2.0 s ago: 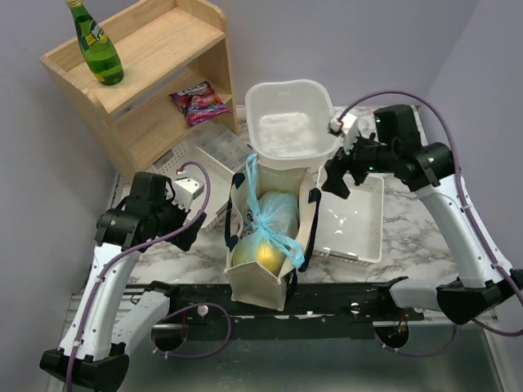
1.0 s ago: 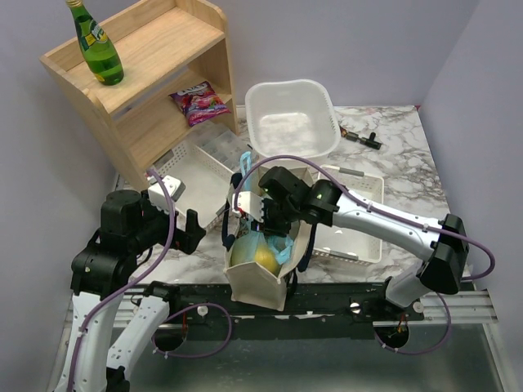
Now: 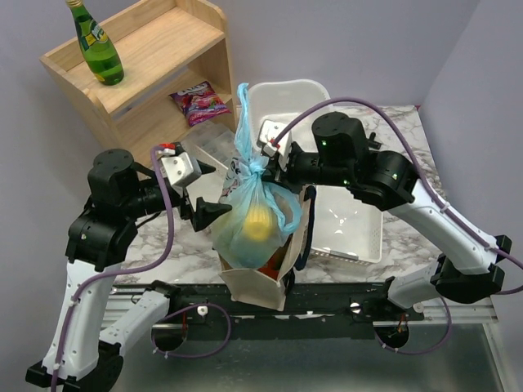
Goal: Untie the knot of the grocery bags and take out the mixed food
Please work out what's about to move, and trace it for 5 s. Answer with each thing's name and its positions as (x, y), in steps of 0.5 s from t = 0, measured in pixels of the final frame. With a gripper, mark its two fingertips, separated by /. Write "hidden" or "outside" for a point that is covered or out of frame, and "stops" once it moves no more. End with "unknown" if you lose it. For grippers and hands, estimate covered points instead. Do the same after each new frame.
blue plastic grocery bag: (254, 211) (252, 208) (248, 204) (217, 201) (208, 196) (194, 192) (190, 189) (199, 199) (207, 194) (211, 194) (222, 235)
canvas tote bag: (267, 237) (269, 237) (270, 237) (270, 237) (270, 237) (270, 235) (284, 182) (337, 137) (387, 112) (453, 133) (431, 175)
robot's left gripper: (217, 170)/(232, 206) (233, 164)/(246, 205) (243, 184)/(244, 185) (212, 167)/(212, 168) (187, 152)/(188, 153) (169, 156)/(170, 156) (167, 153)/(167, 154) (187, 162)/(187, 163) (197, 156)/(198, 157) (203, 157)/(203, 158) (222, 204)/(222, 205)
robot's right gripper: (259, 175)/(259, 174) (252, 176)/(252, 175) (244, 176)/(244, 175) (266, 134)/(292, 102) (267, 164)/(284, 137) (272, 175)/(272, 175) (277, 116)/(277, 116) (351, 40)/(352, 39) (456, 11)/(457, 11) (516, 34)/(518, 34) (449, 108)/(450, 107)

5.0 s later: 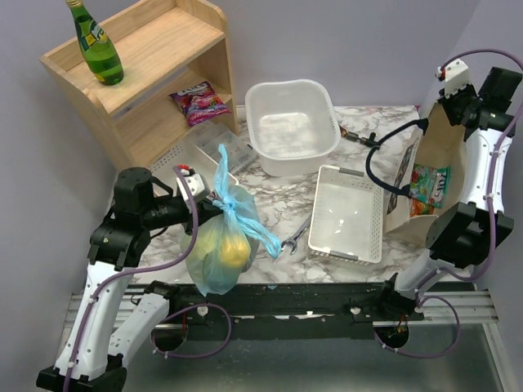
blue plastic grocery bag: (223, 238) (240, 233) (251, 226) (253, 225) (252, 225) (250, 226) (243, 232) (247, 232) (252, 232) (258, 232) (261, 232)
robot's left gripper: (224, 208)/(224, 209) (244, 210)/(244, 211) (248, 199)/(254, 215) (233, 200)/(240, 223) (235, 201)/(241, 214) (235, 209)/(235, 210) (231, 216)/(231, 217) (238, 213)/(238, 214) (221, 212)/(221, 213) (250, 200)/(254, 216) (240, 213)/(240, 214)
robot's right gripper: (446, 107)/(447, 106) (423, 84)/(455, 68) (356, 110)/(380, 93) (275, 182)/(283, 162) (254, 199)/(257, 187) (265, 200)/(265, 199) (269, 209)/(275, 188) (250, 207)/(251, 207) (283, 205)/(283, 204) (282, 204)/(282, 203) (287, 206)/(287, 205)

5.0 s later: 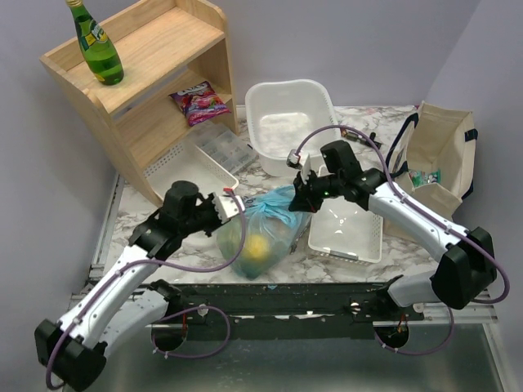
blue plastic grocery bag: (261, 232) (263, 231) (263, 231) (263, 232) (263, 232) (261, 228) (259, 225) (256, 223) stops
robot's left gripper: (233, 214)/(233, 214) (252, 204)/(256, 219) (239, 210)/(239, 210) (237, 217)/(238, 217) (239, 219)/(239, 220) (219, 233)/(220, 234) (228, 189)/(237, 216) (226, 165)/(242, 186) (239, 173)/(253, 192) (246, 178)/(247, 178) (244, 183)/(245, 183)
robot's right gripper: (290, 207)/(290, 206) (290, 205)/(290, 205) (293, 203)/(293, 203) (276, 205)/(283, 184) (264, 192)/(265, 190) (290, 173)/(290, 173) (271, 184)/(278, 169) (270, 168)/(270, 167) (261, 171)/(261, 171) (266, 180)/(278, 162) (268, 165)/(278, 156)

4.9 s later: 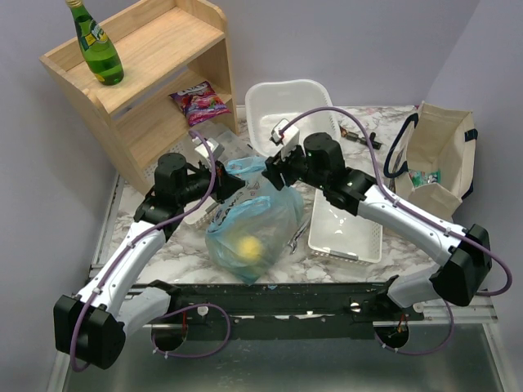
blue plastic grocery bag: (254, 222) (253, 220) (255, 220) (256, 219) (259, 215) (261, 213) (262, 214) (264, 212) (268, 211) (265, 214) (263, 214)
robot's left gripper: (245, 182)/(245, 182) (225, 184)/(235, 193) (234, 175)/(250, 190) (227, 182)/(227, 182) (234, 169)/(235, 170) (218, 150)/(233, 168) (259, 182)/(270, 208) (251, 208)/(251, 208) (212, 287)/(211, 288) (218, 261)/(211, 280) (238, 191)/(248, 218)
robot's right gripper: (264, 170)/(277, 157) (285, 164)/(285, 164) (276, 178)/(276, 178) (300, 178)/(306, 173) (277, 186)/(290, 165) (278, 155)/(279, 155) (278, 161)/(278, 160) (292, 149)/(292, 149) (294, 155)/(295, 155) (294, 153)/(310, 149) (288, 173)/(298, 151)

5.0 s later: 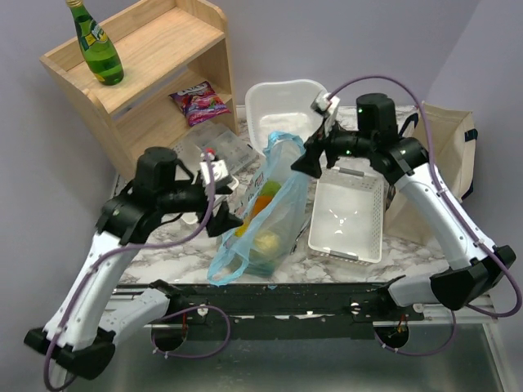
robot's left gripper: (234, 193)/(245, 222) (248, 200)/(254, 206) (230, 170)/(231, 171) (214, 159)/(228, 170) (241, 184)/(249, 214) (233, 275)/(231, 281) (231, 215)/(235, 250) (250, 199)/(249, 234) (264, 210)/(262, 224) (272, 203)/(269, 227) (260, 209)/(260, 210)
robot's right gripper: (291, 166)/(303, 146) (278, 222)/(274, 193) (291, 217)/(291, 217) (298, 242)/(295, 217) (260, 176)/(277, 150) (287, 181)/(288, 181) (282, 191)/(292, 180) (290, 177)/(305, 166) (290, 177)/(306, 164) (295, 179)/(297, 177) (297, 180)/(297, 180)

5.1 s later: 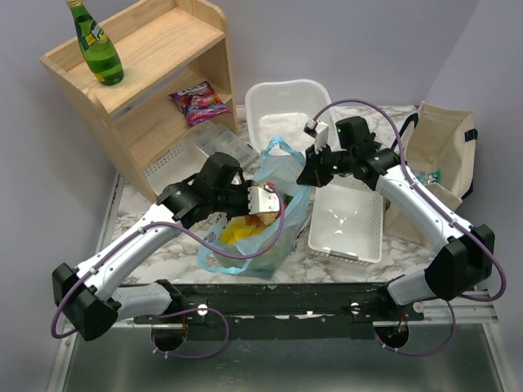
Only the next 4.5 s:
orange sugared pastry: (262, 212) (262, 184) (262, 174) (265, 173) (259, 170) (248, 172) (214, 157) (206, 175) (199, 193) (196, 210)
white perforated basket: (190, 180) (190, 180) (190, 180) (190, 180) (190, 180) (190, 180) (190, 180) (190, 183) (190, 185) (191, 192)
robot's left gripper: (256, 205)/(256, 206) (251, 183)/(251, 184) (252, 177)/(253, 178) (253, 171)/(256, 185) (242, 175)/(242, 214) (254, 188)/(244, 207) (219, 174)/(220, 177) (201, 180)/(202, 182) (204, 193)/(205, 195) (198, 211)/(204, 228)
robot's right gripper: (298, 180)/(299, 180) (291, 162)/(308, 148) (289, 161)/(298, 144) (275, 167)/(276, 167) (267, 164)/(268, 163) (252, 174)/(253, 173) (245, 161)/(258, 148) (274, 146)/(290, 139) (277, 150)/(293, 141) (278, 159)/(294, 149)

